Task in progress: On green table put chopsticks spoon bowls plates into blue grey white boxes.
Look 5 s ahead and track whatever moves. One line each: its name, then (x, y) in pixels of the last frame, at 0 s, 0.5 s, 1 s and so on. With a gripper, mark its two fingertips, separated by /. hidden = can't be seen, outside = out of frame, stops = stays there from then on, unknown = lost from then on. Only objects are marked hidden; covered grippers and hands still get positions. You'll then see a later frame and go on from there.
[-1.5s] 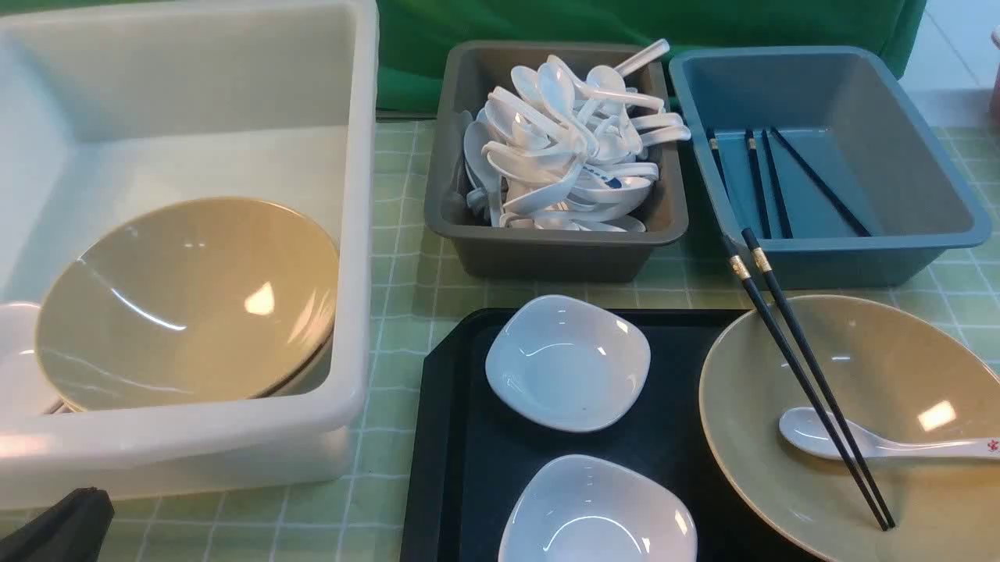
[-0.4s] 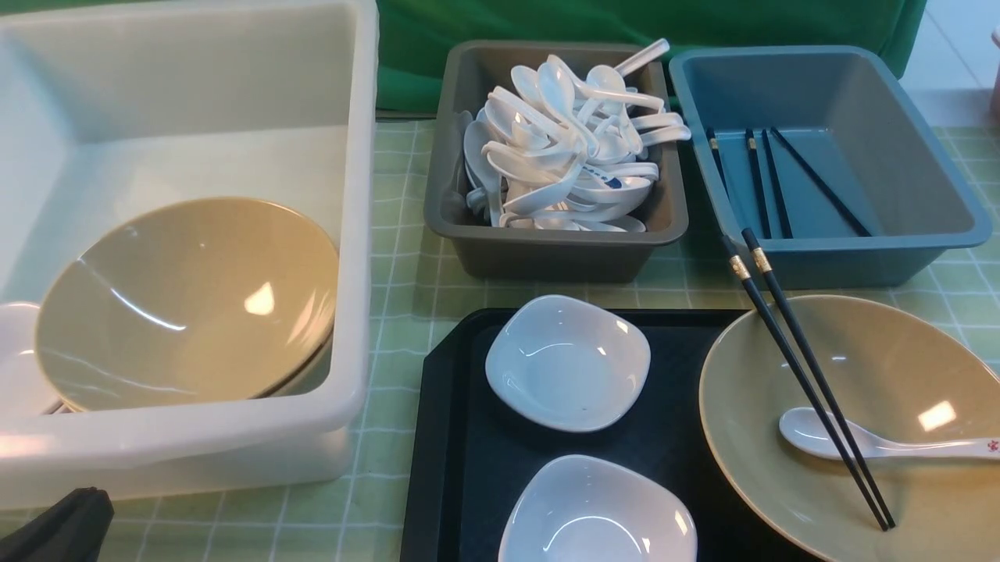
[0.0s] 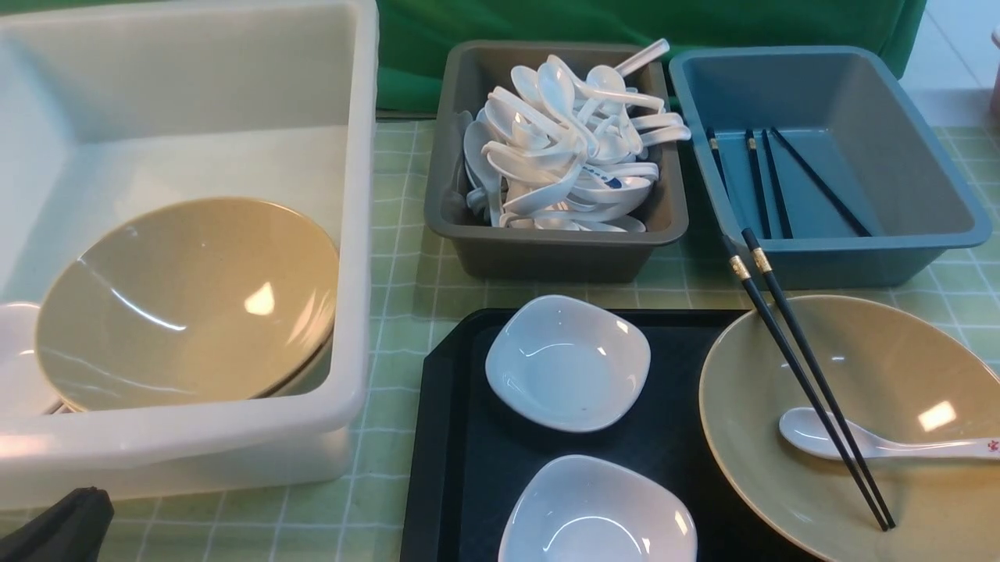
black chopstick with gold band: (806, 384) (806, 384) (806, 384) (806, 384) (806, 384) (806, 384) (806, 384) (832, 289) (840, 175) (796, 147) (766, 184)
black chopstick with gold band: (819, 376) (819, 376) (819, 376) (819, 376) (819, 376) (819, 376) (819, 376) (842, 285) (846, 174) (806, 142) (798, 175)
robot's left gripper: (91, 505)/(91, 505) outside outside outside (402, 309)/(402, 309) (458, 347)/(458, 347) (457, 342)/(457, 342) (457, 345)/(457, 345) (457, 333)/(457, 333) (457, 328)/(457, 328) (468, 369)/(468, 369)
robot's right gripper: outside outside outside outside (812, 346)/(834, 335) (811, 311)/(836, 301) (782, 354)/(826, 339) (794, 330)/(799, 329) (860, 55)/(866, 57) (807, 131)/(818, 137) (841, 75)/(875, 71)

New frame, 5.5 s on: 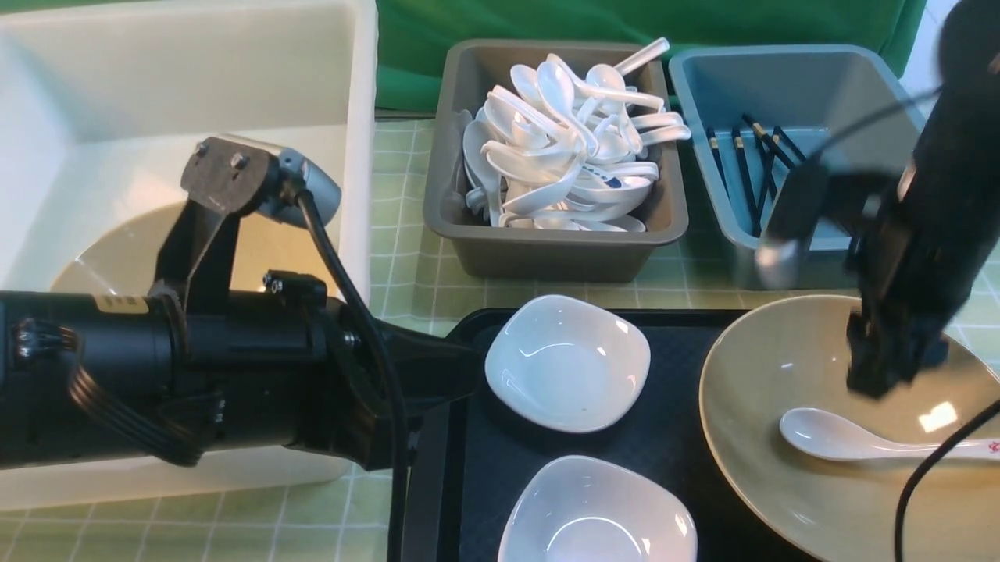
white spoon with red mark: (878, 439) (878, 439) (859, 308) (648, 70) (585, 100) stops
large tan bowl: (869, 432) (869, 432) (869, 432) (869, 432) (869, 432) (869, 432) (869, 432) (883, 439) (871, 440) (860, 442) (848, 443)
robot's left gripper: (467, 367)/(467, 367) (467, 371)/(467, 371) (467, 379)/(467, 379) (467, 379)/(467, 379) (465, 369)/(465, 369) (485, 405)/(486, 405) (647, 383)/(666, 390) (694, 370)/(731, 377) (642, 313)/(672, 321) (694, 376)/(736, 384) (727, 381)/(728, 381)
robot's right gripper: (849, 367)/(864, 327) (881, 458)/(894, 420) (857, 317)/(862, 304) outside (574, 58)/(613, 46) outside outside outside outside outside outside

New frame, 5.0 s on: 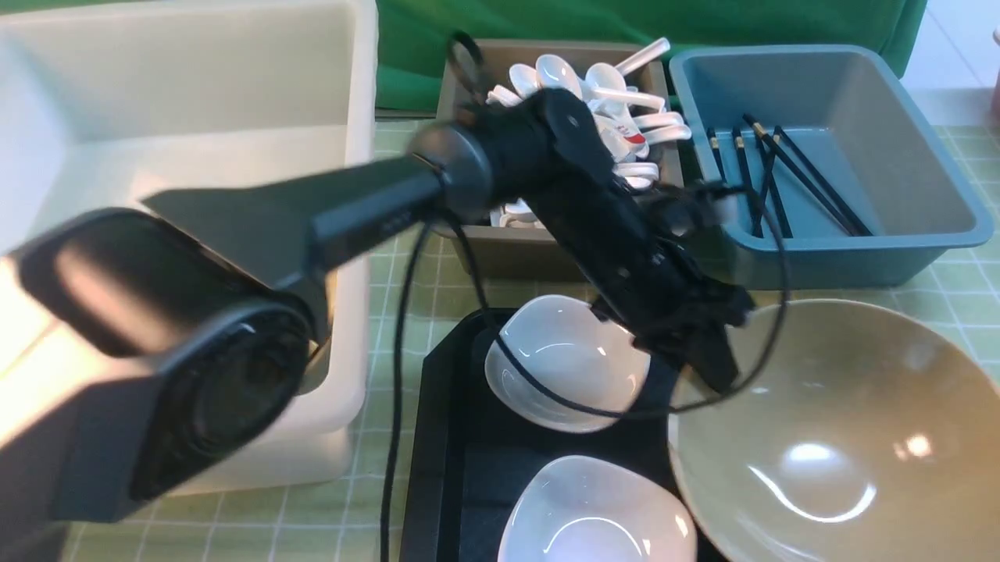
large tan bowl: (848, 443) (625, 159) (224, 150) (139, 233) (141, 278) (182, 299) (183, 300) (181, 300) (181, 300) (179, 299) (169, 297)
small white dish: (567, 364) (567, 364) (567, 364) (567, 364) (567, 364) (567, 364) (567, 364) (567, 364) (572, 369) (538, 338) (292, 155)
robot's left gripper: (727, 381)/(728, 381) (467, 76)/(469, 75) (27, 193)/(29, 191) outside (5, 311)/(21, 299) outside (393, 247)/(465, 243) (494, 339)/(554, 339) (496, 359)/(549, 361) (514, 351)/(515, 352) (164, 121)/(166, 120)
robot's right gripper: outside outside (839, 188)/(844, 184) (746, 242)/(751, 235) (744, 253)/(750, 244) (743, 276)/(750, 266) (743, 300)/(750, 288) (804, 313)/(810, 295) (825, 327)/(831, 306) (824, 325)/(831, 301) (743, 233)/(748, 209)

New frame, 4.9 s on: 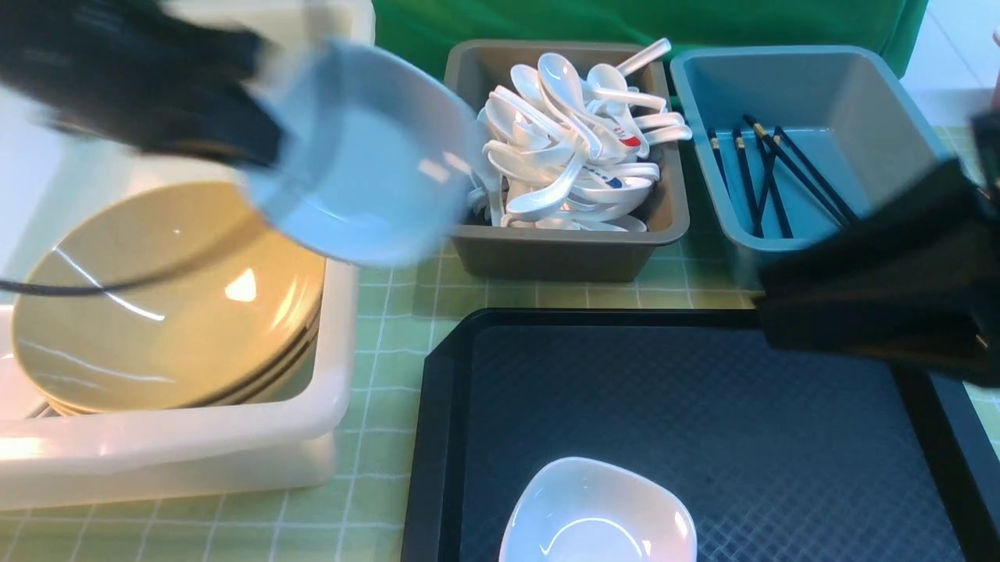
small white dish: (364, 155) (3, 159) (9, 359) (9, 359) (9, 359) (9, 359) hidden hidden (9, 359) hidden hidden
small white dish: (598, 531) (598, 531) (598, 531) (598, 531) (598, 531) (598, 531) (598, 531) (509, 394) (361, 166) (169, 235) (6, 348)
robot's left gripper: (287, 159)/(289, 159) outside outside outside outside (332, 244)/(385, 249) (520, 454)/(569, 469) (542, 509)/(545, 510) (368, 157)/(370, 157) outside outside
robot's right gripper: (772, 255)/(779, 230) (545, 250)/(545, 246) (496, 327)/(496, 322) (500, 328)/(500, 323) (524, 333)/(524, 324) (776, 232)/(777, 225) (843, 277)/(845, 266) (841, 260)/(843, 247) (807, 219)/(811, 206) (662, 254)/(663, 240) (626, 140)/(630, 130)

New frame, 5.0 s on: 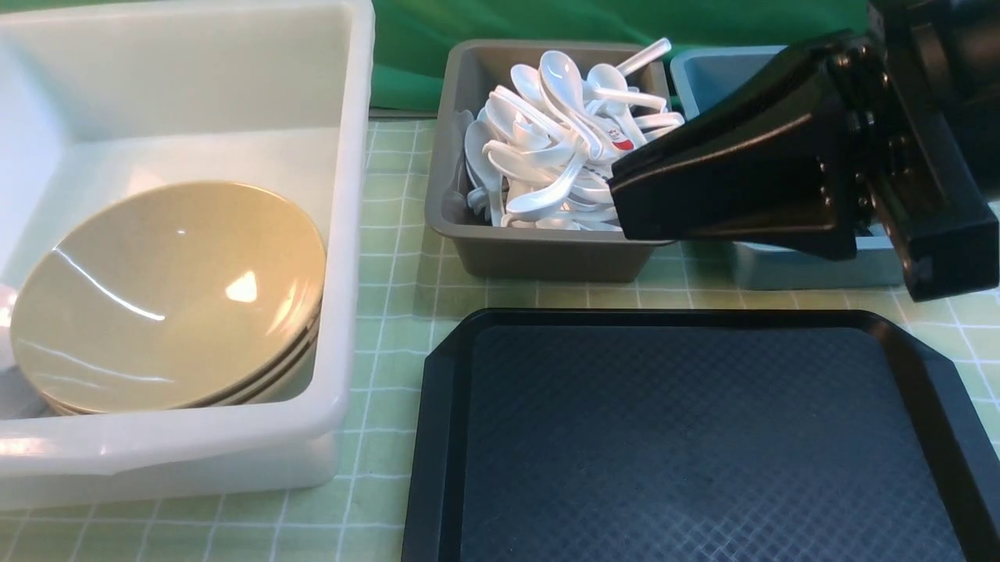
robot's left gripper: outside outside outside (255, 175)/(299, 168) (255, 319)/(255, 319) (185, 461)/(185, 461) (156, 463)/(156, 463) (15, 408)/(15, 408) (77, 504)/(77, 504) stops
robot's right gripper: (626, 140)/(630, 130) (628, 164)/(631, 151) (720, 137)/(732, 124) (967, 195)/(987, 189) outside outside stops

